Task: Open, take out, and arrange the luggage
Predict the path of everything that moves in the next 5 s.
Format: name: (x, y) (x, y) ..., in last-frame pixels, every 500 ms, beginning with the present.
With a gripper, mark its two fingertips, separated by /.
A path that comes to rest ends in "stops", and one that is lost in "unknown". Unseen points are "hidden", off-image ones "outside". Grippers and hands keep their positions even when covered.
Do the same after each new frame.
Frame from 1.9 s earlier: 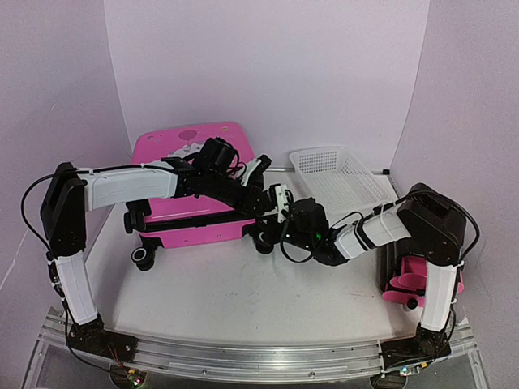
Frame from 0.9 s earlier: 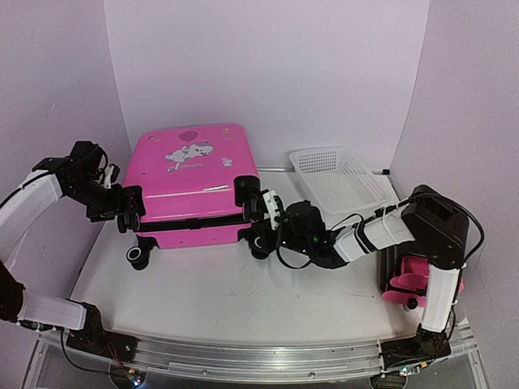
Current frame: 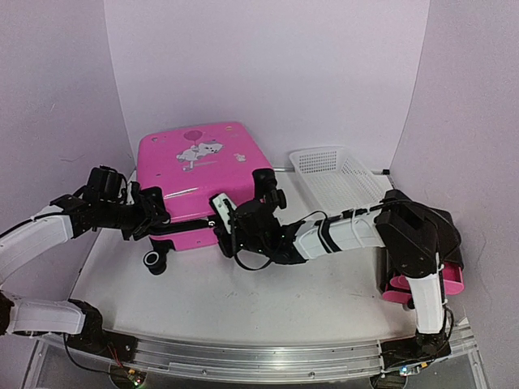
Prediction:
pink hard-shell suitcase: (200, 186) (214, 185) (224, 184) (224, 184) (223, 184) (220, 184) stops
robot's left gripper: (159, 226)/(169, 217) (193, 228)/(206, 218) (196, 231)/(220, 224) (156, 215)/(167, 211) (175, 231)/(181, 228) (165, 232)/(173, 230) (142, 234)/(156, 229) (162, 236)/(171, 233) (168, 233)/(176, 232) (171, 228)/(171, 228) (166, 227)/(166, 227)
robot's right gripper: (214, 232)/(214, 232) (210, 232)/(210, 232) (213, 232)/(213, 232) (206, 236)/(207, 236) (190, 238)/(190, 238) (175, 236)/(175, 236) (165, 276)/(184, 254) (191, 246)/(220, 227) (186, 244)/(215, 226) (179, 244)/(207, 226) (161, 219)/(193, 205)

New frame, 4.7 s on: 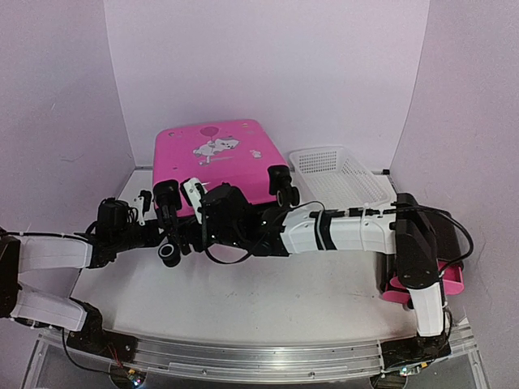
robot's left gripper: (168, 228)/(168, 228) (166, 227)/(166, 227) (165, 227)/(165, 227) (159, 226)/(159, 226) (158, 225)/(158, 225) (158, 226)/(158, 226) (158, 226)/(158, 226) (152, 226)/(152, 226) (143, 217)/(143, 217) (113, 204)/(130, 196) (170, 174)/(187, 172)
robot's right gripper: (171, 234)/(200, 217) (158, 212)/(185, 202) (162, 205)/(169, 203) (168, 207)/(181, 202) (164, 233)/(182, 220) (164, 226)/(173, 220) (168, 222)/(170, 221) (169, 225)/(172, 223) (168, 228)/(170, 226) (185, 234)/(209, 215) (269, 189)/(298, 184)

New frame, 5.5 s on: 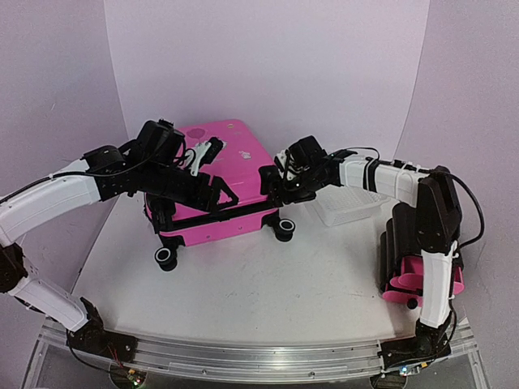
pink hard-shell suitcase: (209, 185) (208, 185) (192, 188) (191, 188) (191, 188) (191, 188) (190, 187) (184, 183) (169, 172) (160, 169) (153, 169)
robot's left gripper: (219, 198)/(238, 201) (215, 222)/(234, 227) (208, 227)/(228, 233) (222, 222)/(251, 229) (233, 212)/(265, 216) (240, 216)/(263, 215) (245, 210)/(262, 208) (202, 164)/(218, 157) (130, 133)/(146, 126) (91, 127)/(110, 125) (73, 127)/(92, 130)
robot's right gripper: (269, 202)/(289, 197) (261, 200)/(275, 200) (231, 209)/(248, 213) (300, 169)/(329, 175) (302, 214)/(331, 213) (305, 230)/(333, 227) (291, 243)/(316, 240) (256, 240)/(279, 241) (228, 251)/(247, 247) (225, 246)/(240, 243) (217, 247)/(232, 244)

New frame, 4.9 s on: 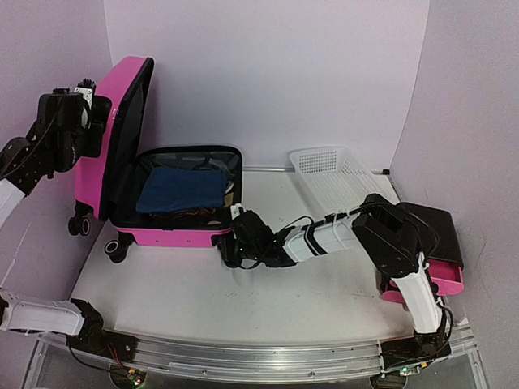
pink hard-shell suitcase: (153, 169) (151, 169) (150, 170) (161, 182) (169, 190) (169, 190) (169, 189) (168, 186) (168, 179) stops
robot's left gripper: (75, 126)/(94, 129) (63, 124)/(83, 129) (1, 111)/(32, 107) (75, 113)/(102, 110) (154, 204)/(179, 203) (191, 241)/(220, 243) (197, 235)/(213, 235) (173, 159)/(190, 160) (164, 155)/(188, 157) (137, 203)/(148, 213) (174, 240)/(187, 257)
robot's right gripper: (217, 247)/(233, 244) (216, 246)/(232, 244) (213, 247)/(229, 245) (213, 247)/(229, 245) (210, 258)/(237, 250) (245, 243)/(272, 241) (244, 237)/(270, 239) (216, 187)/(235, 200) (196, 153)/(209, 166) (189, 139)/(202, 151) (189, 139)/(202, 152)

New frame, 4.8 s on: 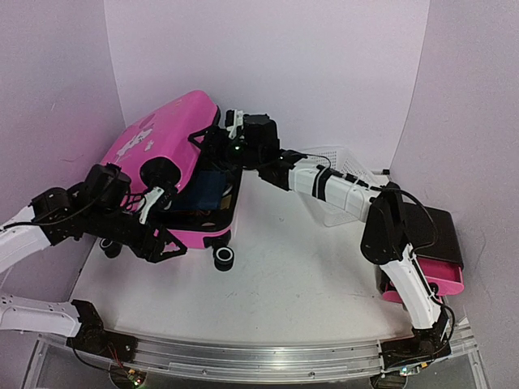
pink hard-shell suitcase: (169, 178) (168, 177) (167, 176) (166, 175) (165, 174) (154, 170) (143, 167) (136, 168) stops
robot's left gripper: (172, 241)/(185, 251) (176, 246)/(185, 270) (174, 233)/(190, 248) (180, 204)/(199, 222) (167, 164)/(191, 181) (133, 136)/(160, 151) (100, 124)/(130, 139) (81, 108)/(110, 125) (68, 96)/(96, 114) (91, 110)/(120, 128) (119, 125)/(149, 135)
robot's right gripper: (187, 138)/(200, 150) (190, 134)/(202, 149) (188, 122)/(198, 140) (187, 122)/(196, 140) (185, 117)/(195, 136) (219, 131)/(239, 150) (232, 196)/(260, 201) (231, 207)/(255, 209) (232, 212)/(251, 213) (240, 212)/(251, 211) (249, 214)/(262, 213)

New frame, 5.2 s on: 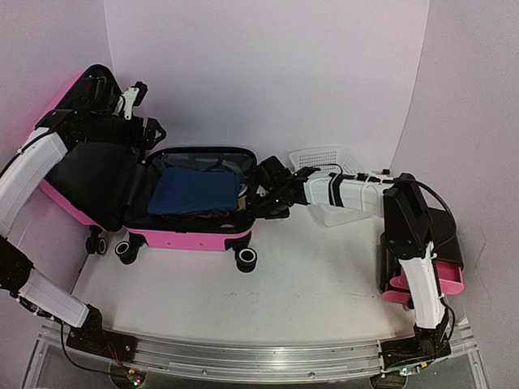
white perforated plastic basket: (338, 185) (338, 185) (338, 185) (338, 185) (331, 194) (329, 203) (317, 202) (319, 194) stops
robot's left gripper: (138, 130)/(165, 134) (193, 147)/(215, 152) (204, 200)/(225, 202) (194, 195)/(218, 200) (185, 184)/(211, 190) (202, 190)/(226, 195) (208, 189)/(230, 193) stops
robot's right gripper: (247, 216)/(268, 213) (276, 197)/(304, 192) (311, 213)/(332, 198) (316, 204)/(324, 201) (295, 212)/(300, 211) (291, 229)/(295, 228) (291, 231)/(295, 230) (327, 226)/(333, 217) (292, 208)/(304, 186) (286, 206)/(291, 198) (300, 214)/(300, 212)

